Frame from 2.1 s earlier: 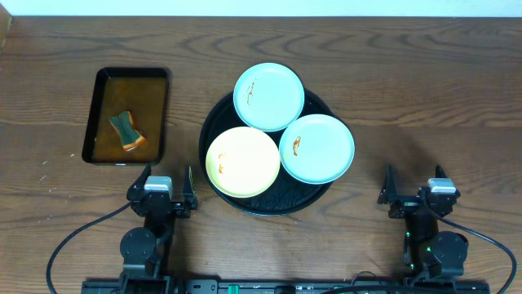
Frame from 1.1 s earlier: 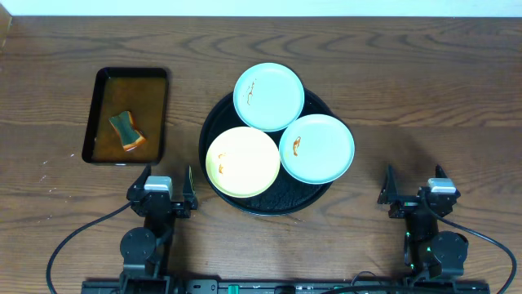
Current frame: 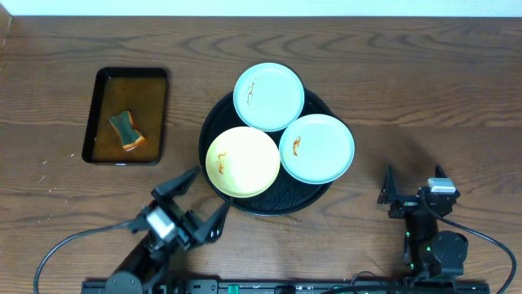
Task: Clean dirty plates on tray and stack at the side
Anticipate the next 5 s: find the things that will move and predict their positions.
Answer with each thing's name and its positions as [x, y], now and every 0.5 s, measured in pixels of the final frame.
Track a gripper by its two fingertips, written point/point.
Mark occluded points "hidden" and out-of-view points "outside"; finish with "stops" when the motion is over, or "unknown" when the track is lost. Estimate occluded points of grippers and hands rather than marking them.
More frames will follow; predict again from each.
green and orange sponge: [127, 131] [127, 131] [127, 131] [127, 131] [127, 131] [127, 131] [127, 131] [127, 130] [119, 100] [115, 68] [115, 61]
robot's left gripper: [202, 168]/[230, 200] [186, 152]/[218, 170] [142, 128]/[176, 122] [89, 108]/[123, 90] [109, 116]/[135, 98] [119, 129]/[137, 120] [120, 131]/[136, 124] [128, 129]/[129, 128] [108, 80]/[110, 79] [124, 94]/[125, 94] [99, 51]/[100, 50]

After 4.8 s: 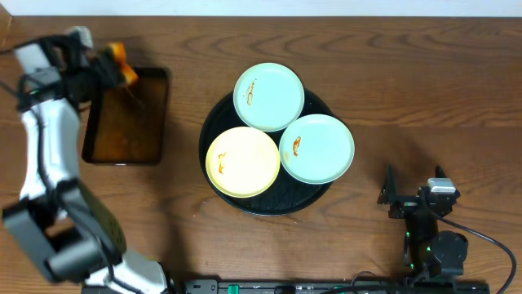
green and orange sponge: [121, 65] [108, 57] [103, 54] [104, 55] [107, 68] [116, 72] [127, 78] [123, 79] [124, 77] [204, 131] [244, 161]
robot's left gripper: [113, 59]/[114, 59] [102, 54]/[103, 53] [102, 54]/[102, 53] [102, 54]/[102, 53] [105, 59]/[105, 57] [118, 106]/[117, 105] [116, 103]/[117, 101] [121, 85]/[121, 84] [93, 57]/[94, 55] [229, 148]/[230, 147] [243, 160]/[244, 160]

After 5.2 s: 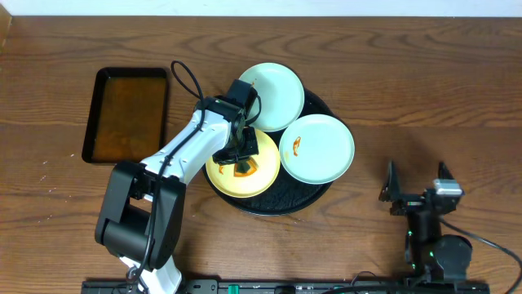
green and orange sponge: [244, 160] [244, 159] [245, 159] [246, 157] [246, 155] [247, 154] [244, 155] [235, 158] [228, 160] [224, 161] [220, 162]
robot's left gripper: [243, 158]/[244, 157] [242, 158]/[244, 158] [243, 156]/[245, 156] [244, 154]/[246, 153] [246, 151]/[247, 151] [245, 151]/[247, 151] [247, 148]/[248, 148] [245, 153]/[246, 152] [212, 154]/[214, 154] [238, 162]/[240, 162] [211, 158]/[213, 158]
robot's right gripper: [392, 162]/[438, 162] [367, 170]/[404, 147] [331, 93]/[349, 83] [273, 123]/[288, 120] [271, 136]/[279, 134] [264, 145]/[272, 142] [270, 144]/[270, 144] stops

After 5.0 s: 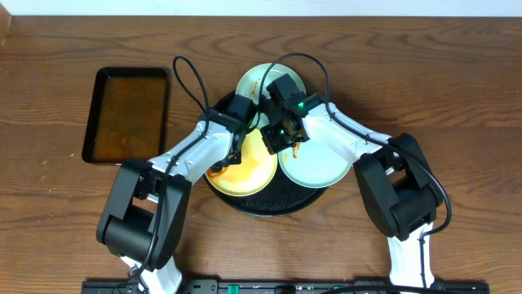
green and orange sponge: [220, 162] [219, 161] [217, 159] hidden hidden [135, 131] stops
yellow plate: [241, 161] [240, 160] [239, 159] [239, 160] [239, 161] [239, 161] [242, 153] [248, 132] [254, 107] [259, 100] [264, 102]
robot's left gripper: [211, 158]/[213, 158] [237, 152]/[239, 152] [212, 157]/[213, 157] [195, 127]/[197, 127] [117, 97]/[119, 96] [125, 126]/[140, 112] [103, 139]/[127, 115] stops
robot's right gripper: [269, 144]/[269, 144] [269, 144]/[269, 144] [269, 144]/[269, 144] [268, 144]/[268, 144] [268, 144]/[268, 144] [268, 144]/[268, 144] [269, 141]/[269, 141] [274, 113]/[274, 113] [265, 85]/[265, 85] [268, 76]/[268, 76] [261, 101]/[261, 101]

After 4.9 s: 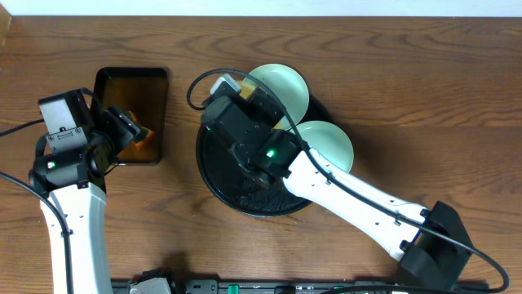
yellow plate: [256, 106] [295, 84] [348, 96] [391, 106] stops
light blue plate with thin stain: [273, 98] [273, 98] [273, 98] [273, 98] [273, 98] [273, 98] [273, 98] [273, 98] [265, 110] [252, 130] [239, 149]
robot's right gripper: [259, 97]/[259, 97] [337, 75]/[337, 75] [431, 104]/[431, 104] [396, 105]/[419, 119] [310, 71]/[334, 72] [296, 97]/[317, 100] [296, 106]/[316, 110] [296, 107]/[312, 109] [292, 109]/[292, 109] [279, 131]/[279, 131] [272, 140]/[272, 140]

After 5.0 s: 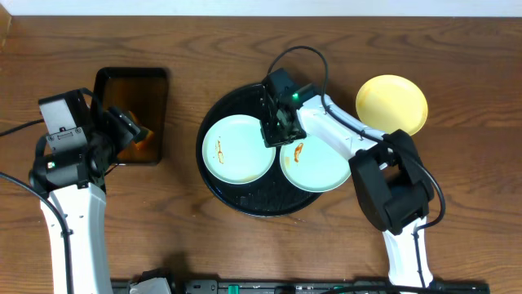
green and orange sponge: [137, 133] [137, 133] [137, 133] [137, 133] [131, 126] [116, 101] [126, 93] [98, 32] [113, 60] [108, 71] [90, 59]
robot's left gripper: [103, 142]/[128, 117] [101, 137]/[126, 113] [118, 137]/[142, 118] [121, 126]/[138, 112] [131, 129]/[134, 128] [97, 83]/[99, 82] [121, 85]/[122, 84] [99, 39]/[100, 38] [107, 59]/[109, 58] [118, 98]/[120, 97] [71, 42]/[73, 42]

